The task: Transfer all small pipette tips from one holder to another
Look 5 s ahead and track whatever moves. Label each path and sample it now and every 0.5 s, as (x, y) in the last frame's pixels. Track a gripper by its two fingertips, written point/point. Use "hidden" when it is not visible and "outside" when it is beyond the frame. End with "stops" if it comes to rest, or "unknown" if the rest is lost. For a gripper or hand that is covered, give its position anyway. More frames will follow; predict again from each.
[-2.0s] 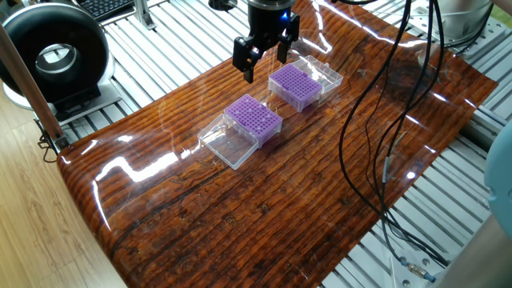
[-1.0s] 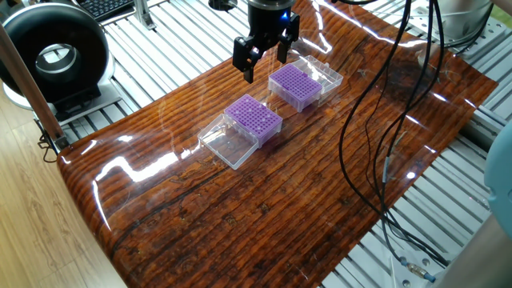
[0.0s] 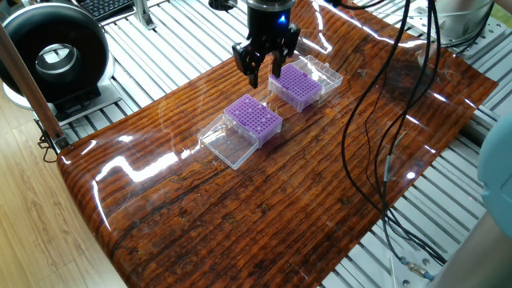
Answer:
gripper: (264, 88)/(265, 88) (264, 90)/(265, 90) (264, 90)/(265, 90) (259, 94)/(279, 87) (260, 98)/(287, 87) (259, 96)/(285, 85) (253, 93)/(279, 82) (256, 91)/(278, 80) (253, 87)/(270, 78) (263, 81)/(264, 81) (262, 82)/(271, 76)

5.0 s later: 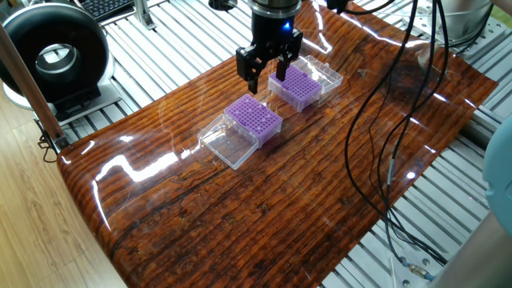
gripper: (261, 82)/(265, 80) (263, 82)/(271, 77) (258, 84)/(269, 77) (257, 85)/(266, 78) (248, 88)/(258, 82) (238, 92)/(247, 87) (235, 95)/(244, 90) (237, 95)/(242, 92) (243, 95)/(243, 95) (253, 101)/(254, 101) (254, 104)/(257, 102)

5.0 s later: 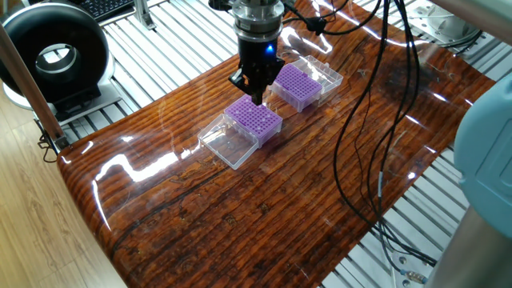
gripper: (256, 104)/(257, 103) (244, 105)/(255, 100) (243, 110)/(259, 101) (243, 115)/(260, 104) (244, 118)/(261, 108) (247, 122)/(263, 112) (254, 121)/(257, 119) (259, 117)/(260, 117) (257, 118)/(264, 114) (259, 125)/(268, 119) (259, 128)/(268, 122)

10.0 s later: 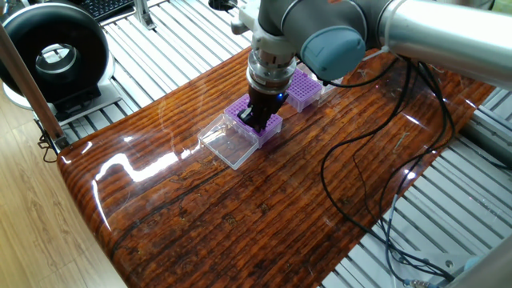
gripper: (257, 132)/(263, 128) (258, 132)/(264, 128) (260, 130)/(262, 129) (261, 129)/(261, 129) (264, 127)/(264, 127) (265, 124)/(266, 124) (265, 119)/(265, 118) (265, 113)/(266, 113) (272, 106)/(273, 106) (282, 101)/(283, 101) (287, 100)/(288, 100)

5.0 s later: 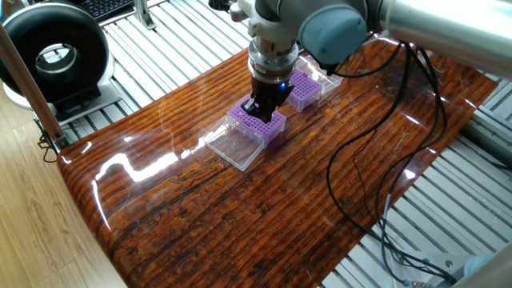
gripper: (282, 101)/(283, 101) (287, 100)/(288, 100) (291, 103)/(291, 102) (294, 103)/(295, 102) (297, 99)/(297, 99) (303, 93)/(303, 92) (308, 83)/(308, 83) (309, 79)/(309, 79) (304, 78)/(305, 78) stops

